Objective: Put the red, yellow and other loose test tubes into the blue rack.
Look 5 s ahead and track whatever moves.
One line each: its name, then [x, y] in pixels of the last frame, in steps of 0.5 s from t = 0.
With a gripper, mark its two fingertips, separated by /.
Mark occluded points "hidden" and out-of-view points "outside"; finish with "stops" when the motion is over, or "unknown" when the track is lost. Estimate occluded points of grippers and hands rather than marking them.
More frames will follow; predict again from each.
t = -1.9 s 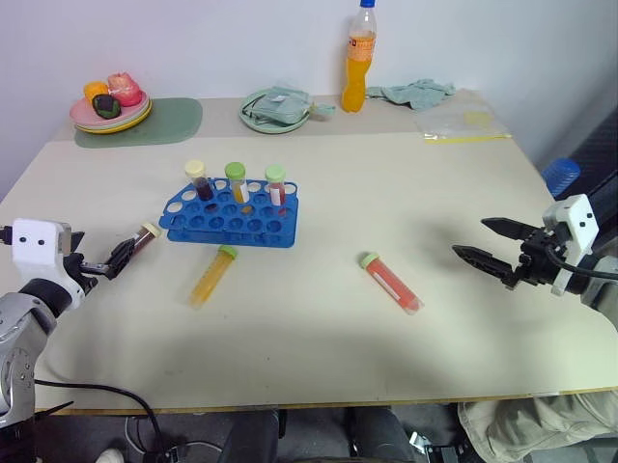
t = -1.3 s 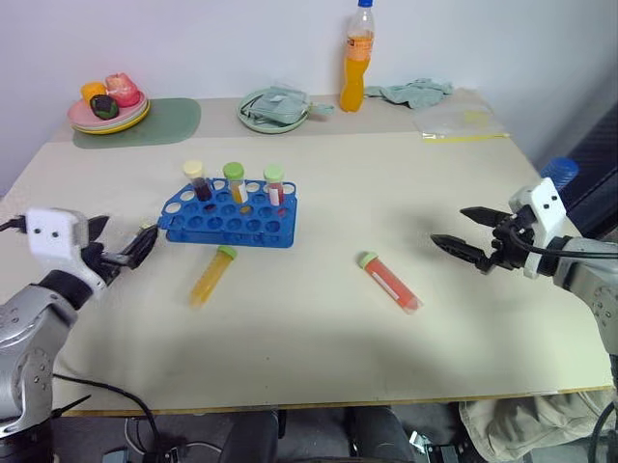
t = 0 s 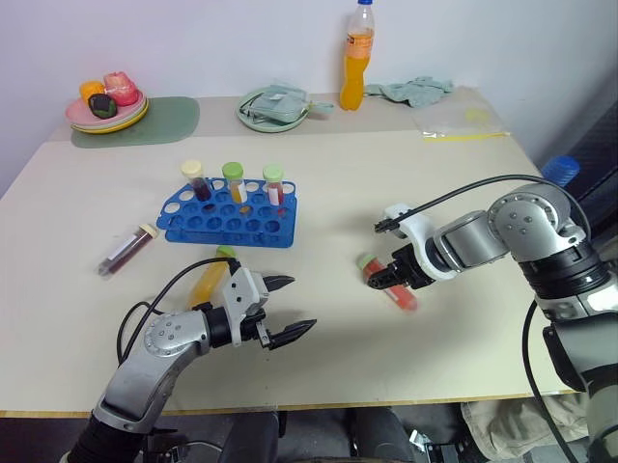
red test tube with green cap: [388, 282] [354, 245] [273, 179] [253, 196] [256, 200] [257, 202] [259, 208] [262, 213] stops
yellow test tube with green cap: [212, 277] [211, 277] [207, 278] [204, 279] [204, 279] [204, 279] [204, 279] [204, 279] [204, 279] [204, 279] [182, 275]
left gripper: [295, 279]/[317, 320] [262, 260]/[288, 292] [191, 220]/[228, 236] [165, 232]/[205, 245] [172, 260]/[210, 275] [177, 268]/[211, 286] [178, 260]/[212, 278] [181, 241]/[217, 259] [191, 246]/[222, 265] [200, 262]/[218, 275] [178, 265]/[191, 272]
right gripper: [387, 274]/[368, 284] [355, 233]/[338, 241] [280, 165]/[260, 174] [258, 183]/[240, 193] [261, 189]/[243, 198] [260, 189]/[243, 199] [274, 182]/[251, 199] [293, 160]/[260, 189] [307, 182]/[278, 221] [316, 221]/[296, 268] [314, 241]/[300, 290]

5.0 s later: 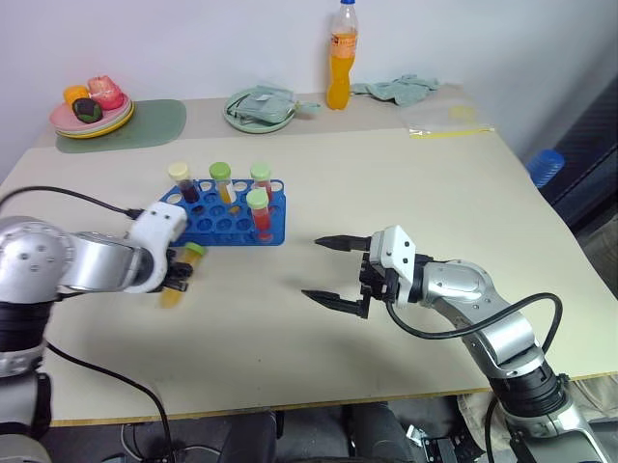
red test tube with green cap: [261, 214] [272, 213] [274, 213] [277, 212] [275, 213] [271, 213] stops
yellow test tube with green cap: [182, 275] [195, 174] [217, 186] [236, 192] [236, 198] [232, 208] [229, 213] [227, 214] [225, 214] [230, 213] [230, 213]
dark brown test tube with cream cap: hidden [130, 248] [130, 248] [133, 246] [131, 247] [128, 248] [125, 243] [124, 215] [122, 188] [141, 179] [168, 189]
left gripper: [178, 265]/[191, 272] [186, 168]/[204, 168] [207, 182]/[226, 181] [226, 188]/[244, 187] [176, 187]/[205, 188] [110, 188]/[152, 191] [80, 205]/[127, 215] [92, 191]/[128, 196] [104, 177]/[130, 177] [130, 174]/[153, 171] [157, 182]/[177, 180]

